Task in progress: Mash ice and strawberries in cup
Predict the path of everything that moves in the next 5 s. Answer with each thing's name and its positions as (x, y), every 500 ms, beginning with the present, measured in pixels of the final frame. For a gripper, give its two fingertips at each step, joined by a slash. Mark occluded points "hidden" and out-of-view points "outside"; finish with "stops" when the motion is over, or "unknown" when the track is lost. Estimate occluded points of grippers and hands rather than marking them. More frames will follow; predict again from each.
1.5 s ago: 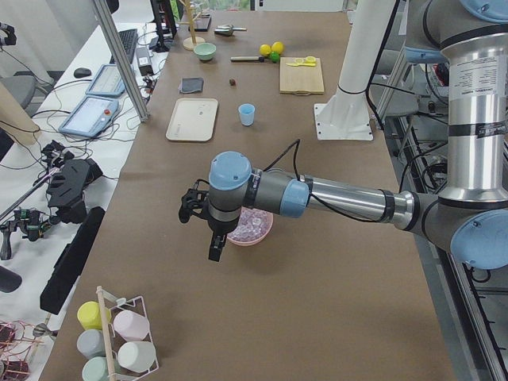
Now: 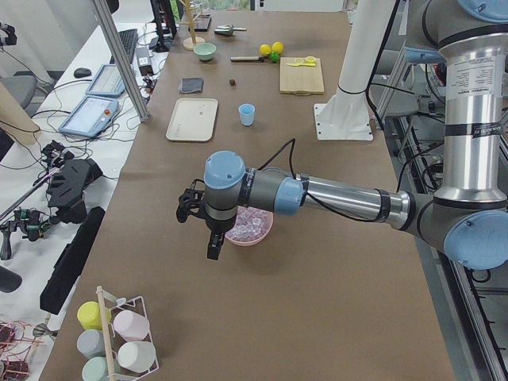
robot's left gripper: (214, 256)/(222, 229) (219, 259)/(226, 231) (221, 260)/(228, 232) (221, 259)/(229, 232) (222, 259)/(229, 232) (227, 263)/(233, 235) (227, 263)/(233, 236) (227, 263)/(233, 236) (227, 263)/(233, 236) (226, 255)/(231, 228) (227, 232)/(228, 207)

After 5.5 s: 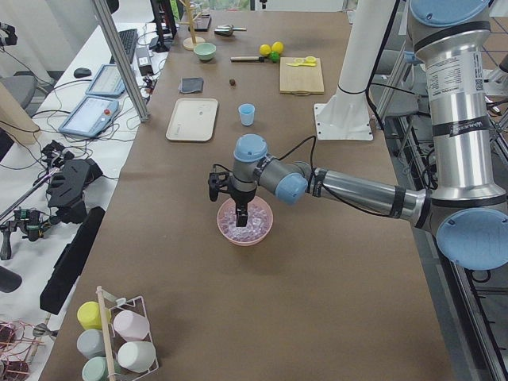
clear ice cube: (259, 228) (259, 228) (259, 228) (258, 227) (258, 224) (257, 222) (250, 205) (237, 177) (237, 140) (244, 122) (250, 106)
robot's left gripper: (239, 226)/(238, 204) (251, 224)/(250, 204) (256, 226)/(255, 209) (258, 229)/(257, 214) (258, 229)/(257, 217) (257, 226)/(256, 221) (253, 212)/(252, 207) (235, 180)/(235, 175) (237, 132)/(237, 128) (248, 110)/(248, 106) (251, 108)/(250, 105)

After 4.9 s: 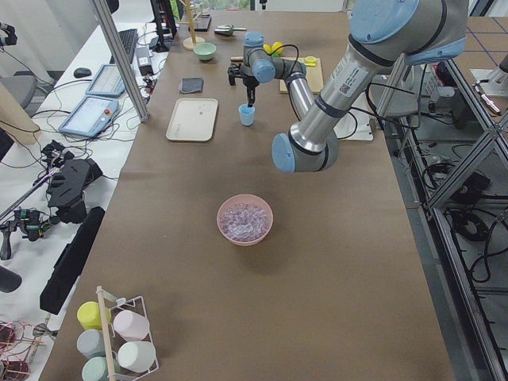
robot's left gripper: (250, 108)/(250, 105) (252, 110)/(251, 106) (250, 110)/(250, 104) (240, 124)/(245, 111) (228, 162)/(241, 150) (233, 211)/(250, 198) (237, 233)/(254, 221) (244, 237)/(256, 228) (247, 236)/(259, 226) (250, 235)/(261, 225) (252, 234)/(260, 228)

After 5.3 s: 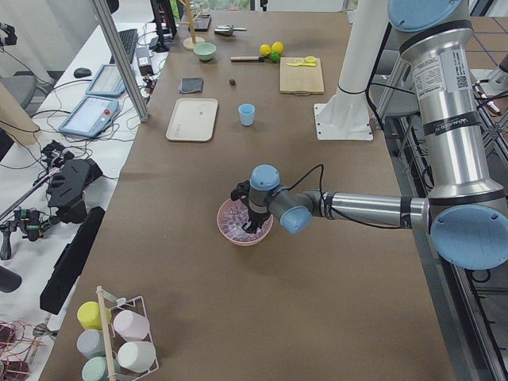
clear ice cube: (246, 231) (240, 207) (235, 181) (243, 140) (247, 122) (249, 112) (250, 105) hidden hidden hidden hidden
robot's left gripper: (254, 232)/(258, 228) (251, 218)/(256, 213) (242, 180)/(245, 175) (246, 141)/(247, 136) (254, 113)/(255, 109) (251, 106)/(252, 102) (251, 106)/(252, 103) (248, 108)/(249, 102) (242, 114)/(246, 101) (230, 145)/(238, 132) (232, 191)/(236, 174)

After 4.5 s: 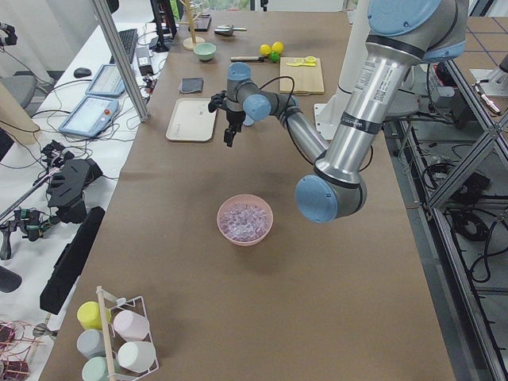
clear ice cube: (240, 237) (240, 237) (240, 237) (240, 237) (240, 237) (240, 237) (240, 237) (240, 234) (240, 228) (236, 189) (231, 150)
robot's left gripper: (230, 145)/(238, 132) (232, 191)/(236, 174) (240, 214)/(233, 194) (242, 227)/(232, 208) (241, 236)/(230, 217) (237, 239)/(228, 222) (236, 239)/(227, 223) (238, 238)/(229, 223) (235, 233)/(230, 223) (224, 209)/(220, 200) (221, 154)/(219, 146)

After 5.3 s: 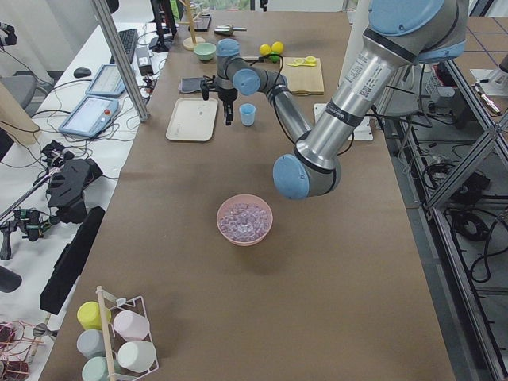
robot's left gripper: (228, 126)/(227, 118) (236, 110)/(236, 103) (244, 109)/(244, 102) (245, 110)/(245, 99) (230, 117)/(232, 103) (219, 148)/(226, 134) (214, 160)/(222, 145) (214, 161)/(222, 146) (214, 161)/(222, 146) (214, 162)/(222, 146) (210, 164)/(218, 149)
robot's right gripper: (266, 12)/(263, 9) (266, 13)/(263, 9) (266, 13)/(263, 10) (265, 13)/(263, 10) (252, 19)/(250, 15) (242, 46)/(240, 40) (239, 72)/(235, 66) (235, 83)/(232, 77) (233, 85)/(231, 80) (233, 85)/(231, 81) (229, 84)/(228, 81)

